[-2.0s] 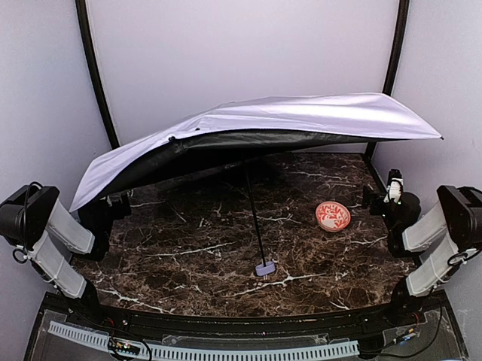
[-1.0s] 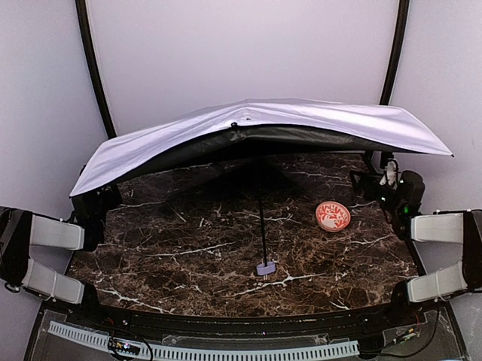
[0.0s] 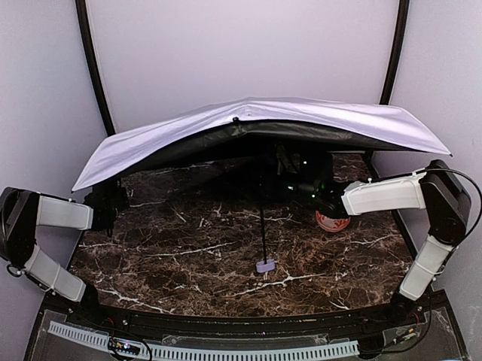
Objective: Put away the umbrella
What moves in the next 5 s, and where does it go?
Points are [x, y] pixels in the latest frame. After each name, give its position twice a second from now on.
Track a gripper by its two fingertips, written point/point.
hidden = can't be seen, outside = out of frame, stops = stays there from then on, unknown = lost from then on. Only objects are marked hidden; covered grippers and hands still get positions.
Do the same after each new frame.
lavender umbrella with black lining: [261, 160] [257, 117] [245, 72] [226, 82] [219, 86] [214, 92] [218, 89] [221, 89] [221, 90] [221, 99] [221, 116]
robot's left gripper: [95, 199]/[120, 193] [101, 188]/[125, 181] [169, 173]/[184, 181] [220, 182]/[221, 198] [229, 195]/[229, 196] [223, 196]/[224, 197] [222, 195]/[223, 196] [222, 197]/[223, 197] [222, 193]/[223, 194] [220, 200]/[221, 201] [221, 208]/[221, 209]
robot's right gripper: [244, 175]/[248, 174] [240, 140]/[241, 140] [231, 89]/[232, 89] [209, 112]/[209, 112] [204, 115]/[204, 115] [224, 76]/[234, 81] [219, 67]/[231, 74] [221, 68]/[229, 73] [224, 70]/[226, 72] [224, 83]/[227, 84] [227, 108]/[231, 108]

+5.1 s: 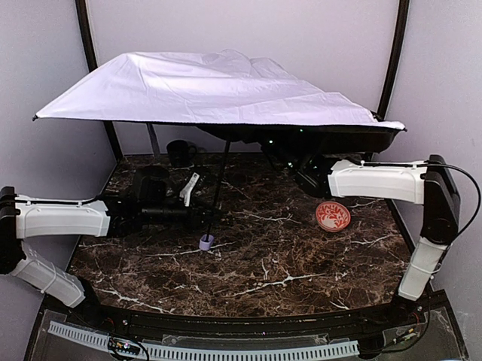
lavender umbrella with black lining: [221, 119] [225, 128] [228, 131] [233, 136] [259, 139] [271, 121] [277, 122] [244, 148] [218, 165] [208, 164] [191, 158]
robot's left gripper: [221, 210]/[221, 210] [224, 215]/[225, 216] [228, 220]/[229, 221] [227, 211]/[231, 216] [185, 192]/[189, 214] [152, 157]/[149, 196] [150, 85]/[158, 111] [189, 94]/[208, 96] [196, 101]/[209, 106] [203, 121]/[203, 121] [161, 96]/[161, 96]
robot's right gripper: [228, 110]/[232, 110] [228, 123]/[233, 123] [233, 129]/[237, 128] [240, 128]/[245, 127] [268, 107]/[272, 107] [286, 83]/[289, 83] [284, 84]/[288, 83] [230, 109]/[233, 107] [208, 133]/[212, 129] [204, 161]/[211, 149] [233, 211]/[247, 189]

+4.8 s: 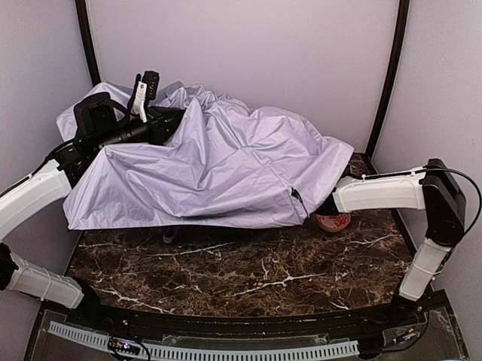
lavender umbrella with black lining: [203, 165] [166, 145] [191, 175] [202, 179] [213, 183] [249, 164] [256, 165] [258, 172] [259, 177] [255, 172] [255, 185]
robot's left gripper: [185, 111]/[185, 111] [147, 87]/[148, 87] [172, 114]/[172, 114] [216, 139]/[216, 140] [221, 133]/[225, 148] [160, 89]/[178, 115] [175, 139]/[190, 169] [227, 139]/[227, 140] [234, 145]/[236, 150] [184, 126]/[199, 154] [177, 123]/[195, 145]
robot's right gripper: [216, 191]/[229, 168] [297, 188]/[313, 173] [326, 136]/[337, 114] [212, 157]/[215, 130] [229, 160]/[230, 151] [271, 143]/[273, 139] [267, 138]/[270, 132] [221, 150]/[224, 135] [221, 158]/[222, 149] [233, 145]/[236, 140] [231, 163]/[232, 150]

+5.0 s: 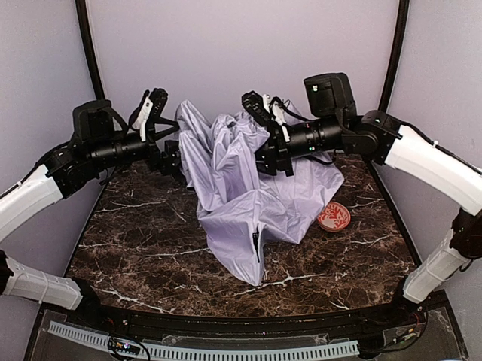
lavender umbrella with black lining: [255, 187] [251, 173] [257, 172] [237, 166] [232, 171] [223, 164] [215, 159] [229, 168] [253, 162] [252, 160] [263, 152]
robot's left gripper: [181, 125]/[198, 147] [216, 157]/[216, 160] [196, 149]/[196, 150] [189, 151]/[190, 152] [188, 166]/[188, 167] [198, 155]/[198, 156] [215, 140]/[215, 141] [220, 146]/[220, 152] [185, 133]/[198, 148] [226, 151]/[227, 154] [228, 145]/[235, 157]
robot's right gripper: [231, 164]/[232, 151] [215, 157]/[222, 127] [256, 136]/[263, 103] [325, 129]/[332, 93] [277, 117]/[283, 91] [229, 195]/[218, 170] [193, 157]/[196, 138] [212, 160]/[214, 155] [243, 147]/[249, 143] [235, 146]/[242, 141] [242, 139]/[249, 135]

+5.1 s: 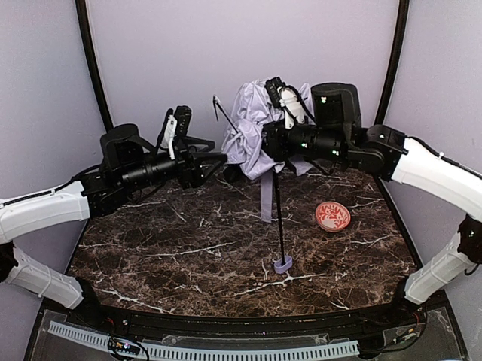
lavender umbrella with black lining: [265, 150] [264, 158] [230, 223] [230, 221] [226, 210] [219, 159] [230, 99] [239, 61] [248, 72] [256, 92] [244, 104]
robot's left gripper: [214, 144]/[226, 157] [170, 155]/[189, 164] [163, 167]/[183, 174] [156, 172]/[177, 177] [156, 170]/[176, 174] [133, 126]/[153, 131] [173, 142]/[188, 155] [234, 122]/[241, 150] [244, 129]/[250, 139] [229, 127]/[239, 137] [238, 127]/[253, 131]
robot's right gripper: [252, 132]/[259, 130] [253, 134]/[261, 131] [206, 198]/[230, 185] [242, 235]/[261, 223] [248, 244]/[249, 244] [245, 157]/[246, 157] [267, 91]/[267, 91] [275, 89]/[275, 89] [274, 109]/[274, 109] [252, 139]/[253, 139] [233, 153]/[234, 153]

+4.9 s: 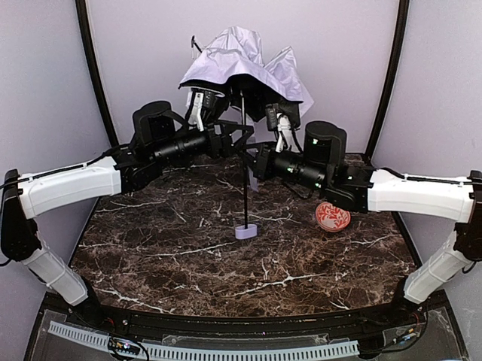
lavender umbrella with black lining: [246, 104] [238, 108] [202, 118] [199, 96] [197, 73] [188, 65] [179, 57] [178, 63] [188, 66] [185, 116] [191, 186]
robot's left gripper: [238, 125]/[252, 129] [244, 129]/[245, 130] [217, 135]/[219, 135] [208, 120]/[210, 120] [186, 123]/[201, 130] [180, 141]/[196, 160] [175, 127]/[192, 143] [181, 136]/[186, 143] [172, 164]/[172, 164] [167, 153]/[167, 153] [171, 146]/[171, 146]
robot's right gripper: [237, 149]/[238, 149] [227, 158]/[228, 157] [219, 163]/[239, 152] [213, 189]/[223, 181] [235, 145]/[236, 145] [256, 120]/[256, 120] [278, 117]/[278, 116] [278, 115]/[278, 114] [287, 115]/[286, 114] [309, 163]/[308, 162] [302, 220]/[302, 219]

